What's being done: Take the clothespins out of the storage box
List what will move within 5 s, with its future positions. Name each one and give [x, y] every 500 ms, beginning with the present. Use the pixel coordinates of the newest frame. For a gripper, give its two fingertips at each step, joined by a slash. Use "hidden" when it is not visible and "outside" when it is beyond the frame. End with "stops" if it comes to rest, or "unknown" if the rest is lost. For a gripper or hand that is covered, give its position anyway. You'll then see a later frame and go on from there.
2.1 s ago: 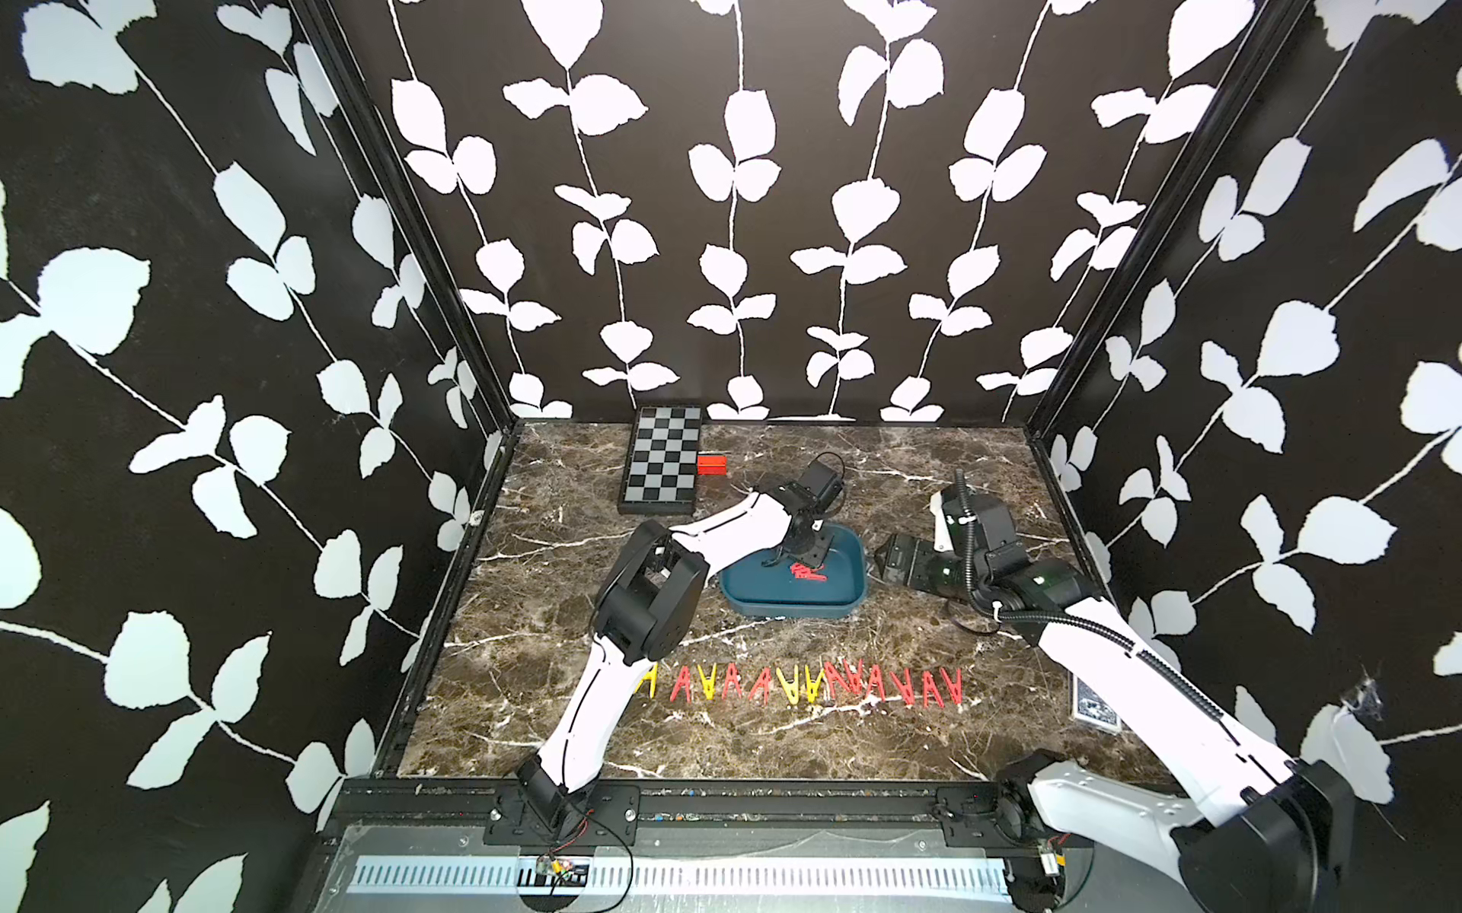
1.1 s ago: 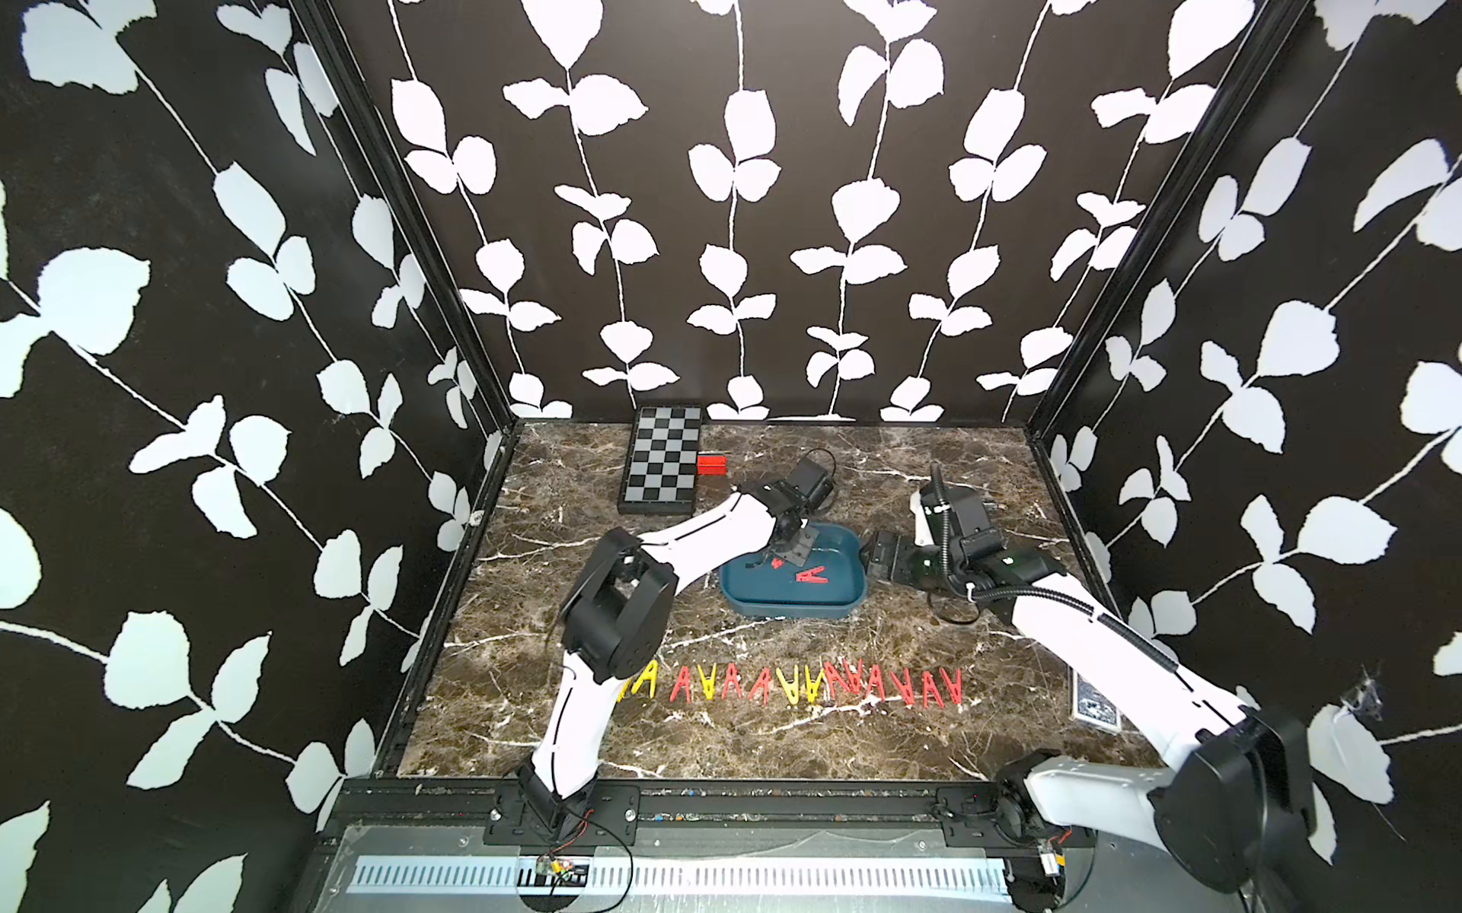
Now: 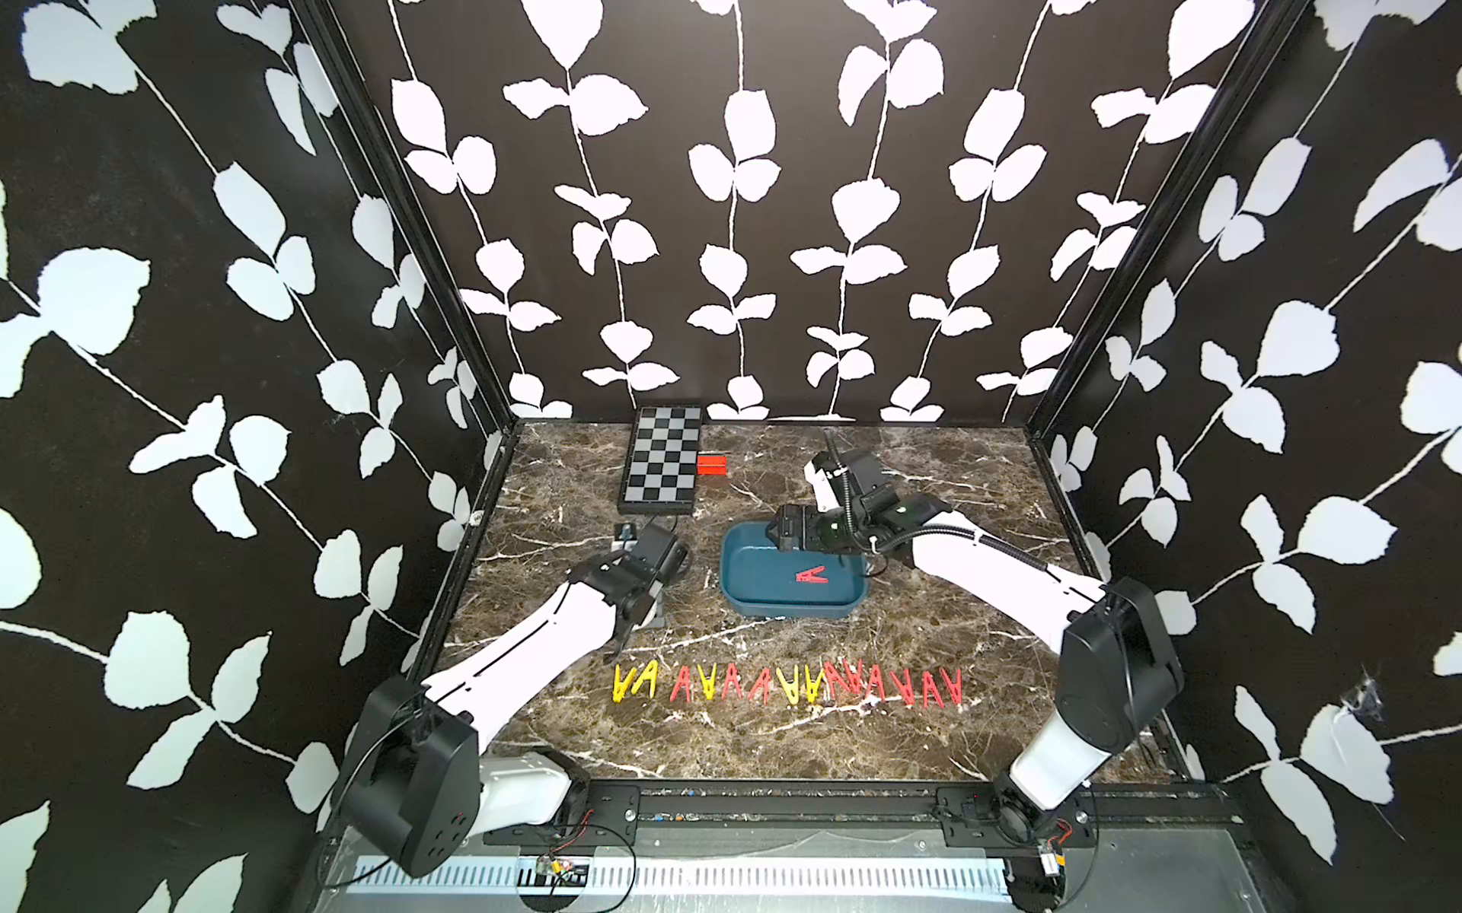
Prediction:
red clothespin: [614, 653] [596, 687] stops
left gripper: [610, 648]/[624, 653] [589, 687]/[603, 689] [589, 692]/[605, 694] [587, 689]/[617, 687] [640, 621]/[672, 614] [680, 560]/[689, 587] [697, 533]/[699, 575] stops
right gripper: [772, 546]/[779, 514] [761, 546]/[768, 511] [758, 548]/[765, 514] [765, 552]/[770, 516] [783, 564]/[786, 532] [804, 573]/[805, 547] [809, 573]/[803, 552] stops

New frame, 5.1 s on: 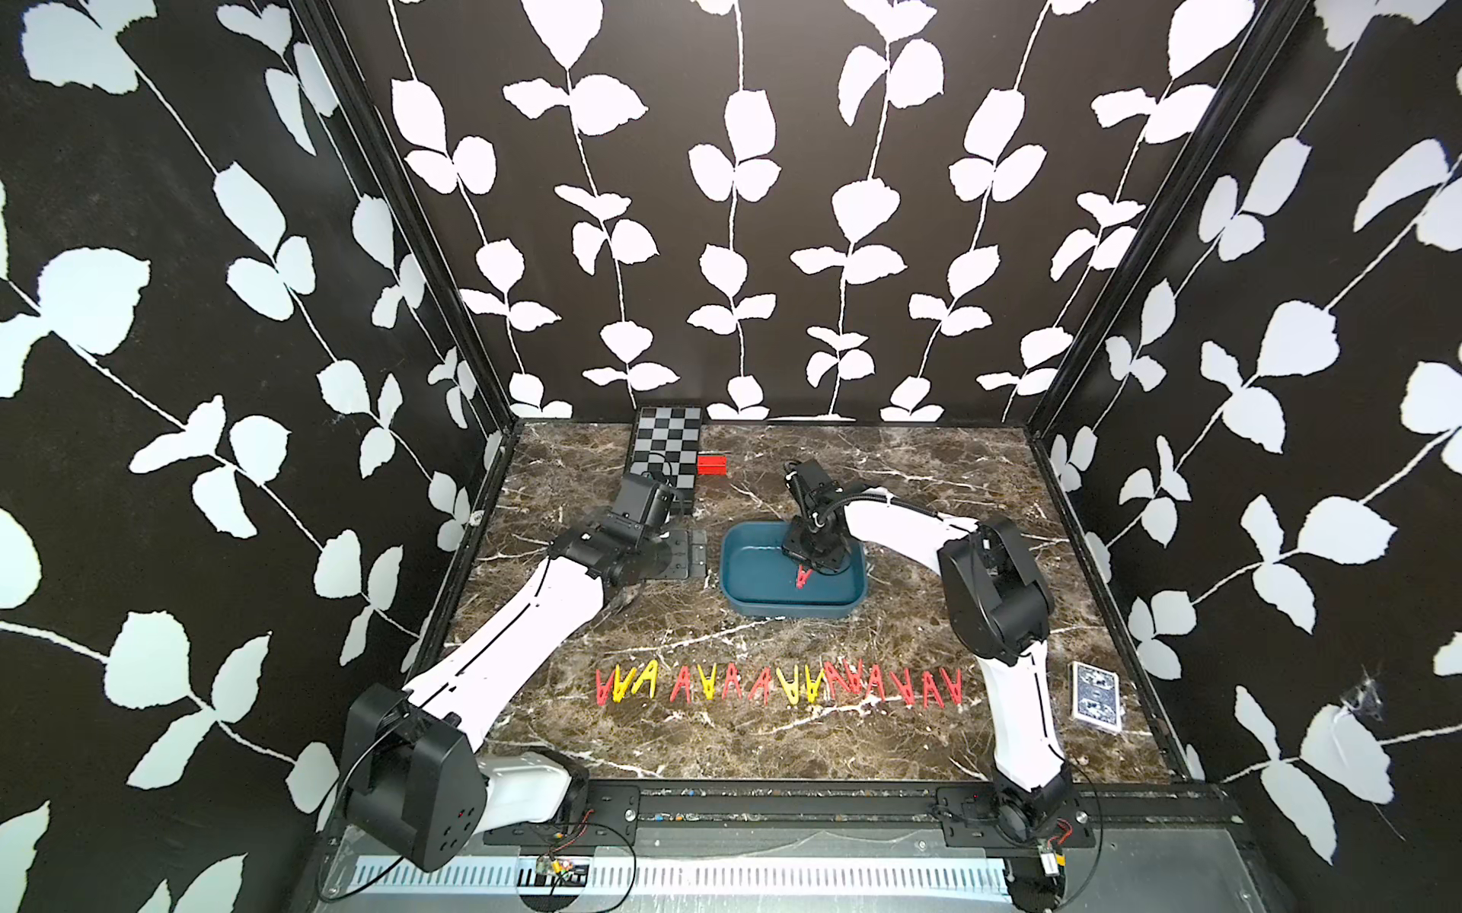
red clothespin: [804, 573] [811, 562] [862, 569] [933, 628] [971, 674] [978, 683] stops
left gripper: [706, 527]/[706, 575] [708, 527]/[708, 575] [726, 527]/[726, 574] [751, 530]/[750, 574] [760, 529]/[758, 572] [758, 527]/[756, 571] [757, 527]/[755, 571] [752, 529]/[751, 573] [745, 534]/[743, 573] [743, 549]/[736, 569] [735, 555]/[723, 562]
right gripper: [811, 568]/[802, 564] [818, 558]/[809, 553] [869, 564]/[859, 562] [940, 622]/[929, 620] [977, 665]/[966, 664] [986, 671]/[974, 671] [990, 669]/[971, 668] [966, 644]/[945, 634] [891, 584]/[894, 551] [864, 568]/[870, 534] [848, 556]/[855, 523]

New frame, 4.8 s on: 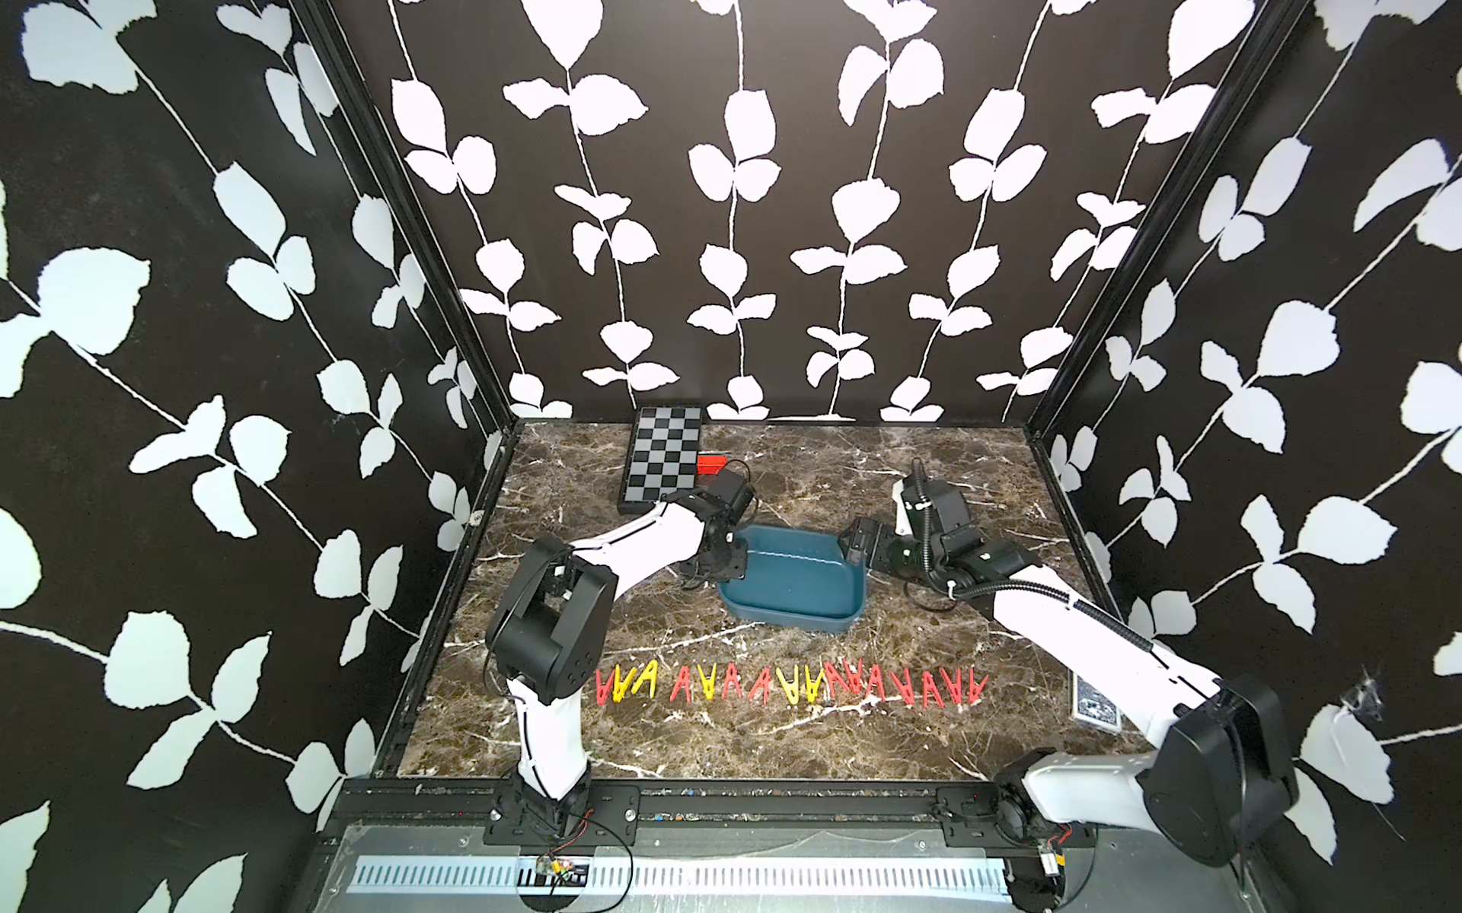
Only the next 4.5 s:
left gripper: [742, 559]/[731, 566] [720, 546]/[706, 555] [724, 559]/[715, 568] [732, 561]/[719, 568] [731, 563]/[716, 570] [689, 525]/[662, 536] [599, 530]/[624, 536] [539, 545]/[613, 545] [541, 551]/[625, 549] [544, 552]/[626, 550]
right gripper: [848, 559]/[854, 525] [848, 550]/[857, 518] [852, 548]/[863, 514] [852, 548]/[863, 515] [861, 553]/[871, 519] [906, 567]/[915, 535] [930, 561]/[979, 549] [942, 556]/[1022, 558] stops

